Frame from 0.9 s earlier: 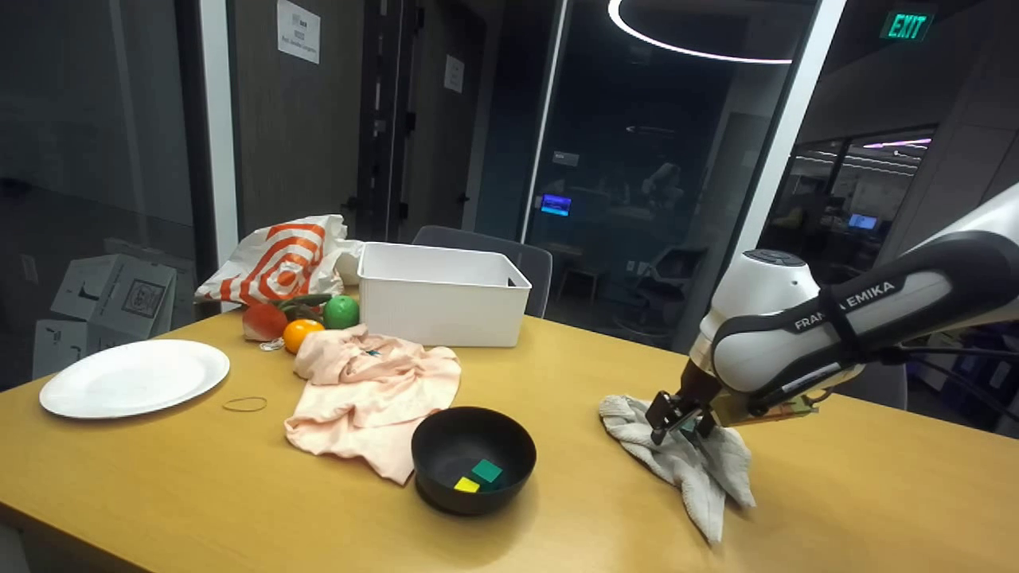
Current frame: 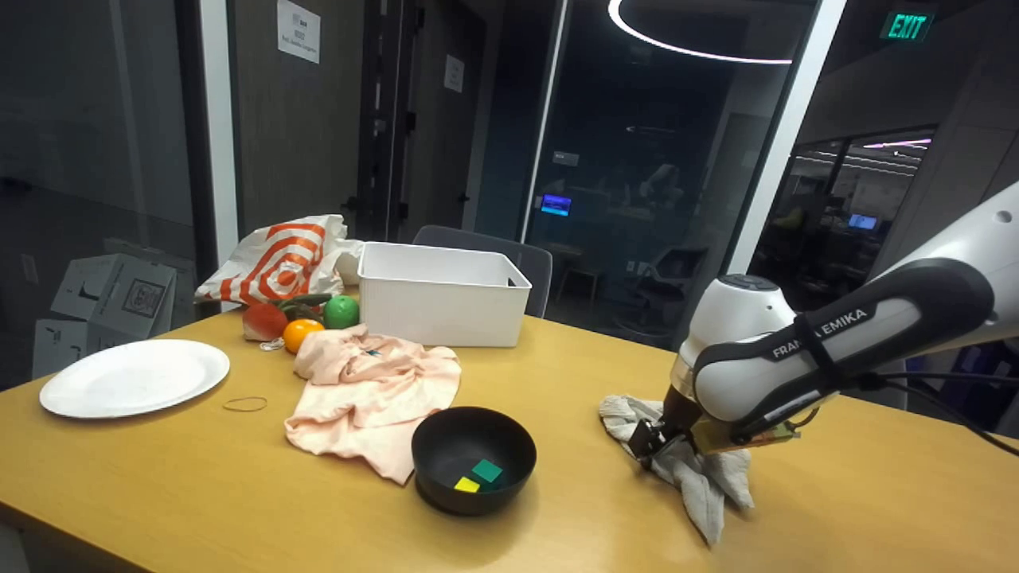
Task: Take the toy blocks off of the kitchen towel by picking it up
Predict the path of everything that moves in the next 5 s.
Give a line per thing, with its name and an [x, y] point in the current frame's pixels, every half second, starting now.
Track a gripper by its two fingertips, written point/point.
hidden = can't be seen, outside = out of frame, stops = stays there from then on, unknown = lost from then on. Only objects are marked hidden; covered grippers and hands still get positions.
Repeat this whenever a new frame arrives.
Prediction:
grey kitchen towel: [685, 458] [698, 441] [711, 424] [725, 407] [753, 401] [778, 382] [830, 345] [828, 393] [850, 442] [843, 493] [822, 506]
gripper: [682, 461]/[644, 468] [675, 451]/[662, 454] [712, 419]/[702, 421] [757, 365]/[745, 367] [792, 350]/[780, 350] [837, 313]/[823, 312] [886, 265]/[871, 263] [896, 311]/[879, 308] [937, 373]/[918, 370] [900, 451]/[883, 449] [820, 481]/[806, 479]

